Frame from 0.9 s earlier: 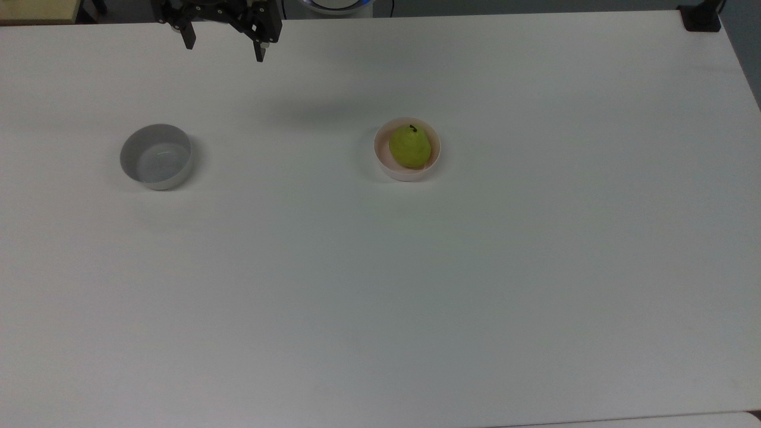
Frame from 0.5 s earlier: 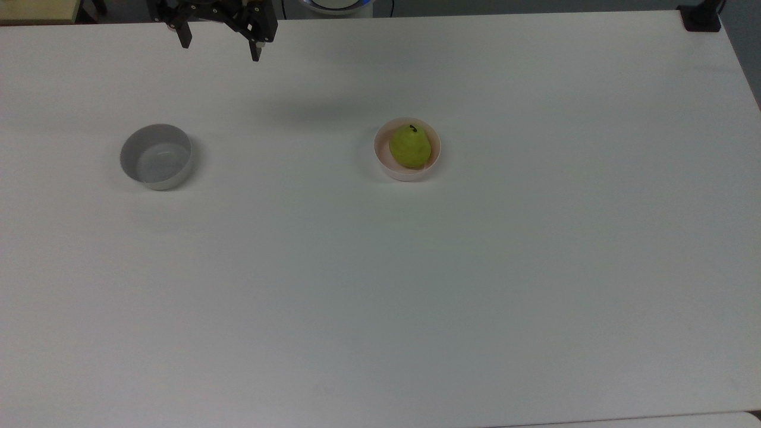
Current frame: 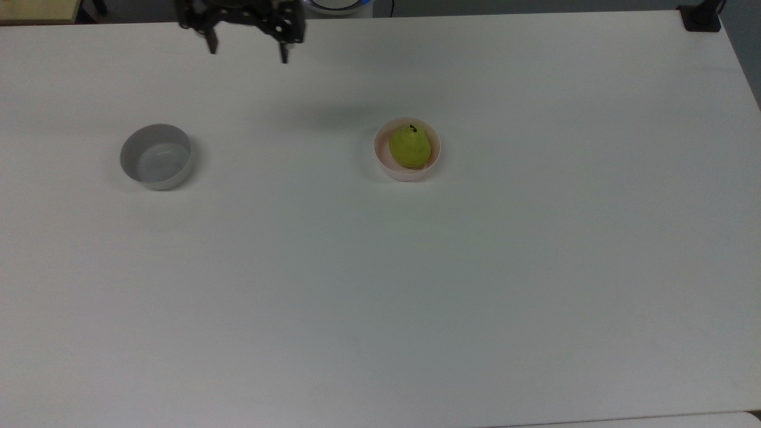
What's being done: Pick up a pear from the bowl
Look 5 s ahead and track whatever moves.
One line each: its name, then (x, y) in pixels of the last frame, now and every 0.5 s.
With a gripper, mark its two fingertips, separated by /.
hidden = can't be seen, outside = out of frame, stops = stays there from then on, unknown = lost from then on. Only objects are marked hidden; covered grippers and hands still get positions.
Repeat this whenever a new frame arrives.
green pear: (410, 146) (410, 146) (410, 146) (410, 146) (413, 147) (411, 129) (386, 96) (305, 90) (286, 122) (292, 150) (293, 163)
black two-finger gripper: (213, 53)/(284, 63) (337, 93)/(401, 86) (389, 130)/(444, 115) (385, 150)/(436, 135) (394, 152)/(432, 142) (392, 134)/(431, 121) (365, 102)/(408, 88) (281, 94)/(327, 84) (264, 125)/(306, 116) (271, 154)/(310, 144) (271, 163)/(312, 153)

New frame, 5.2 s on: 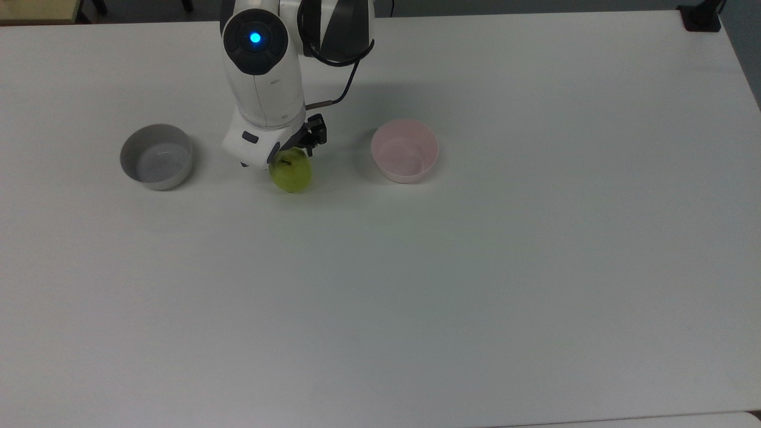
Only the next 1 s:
black two-finger gripper: (265, 166)/(310, 156) (252, 163)/(309, 151) (225, 109)/(293, 107)

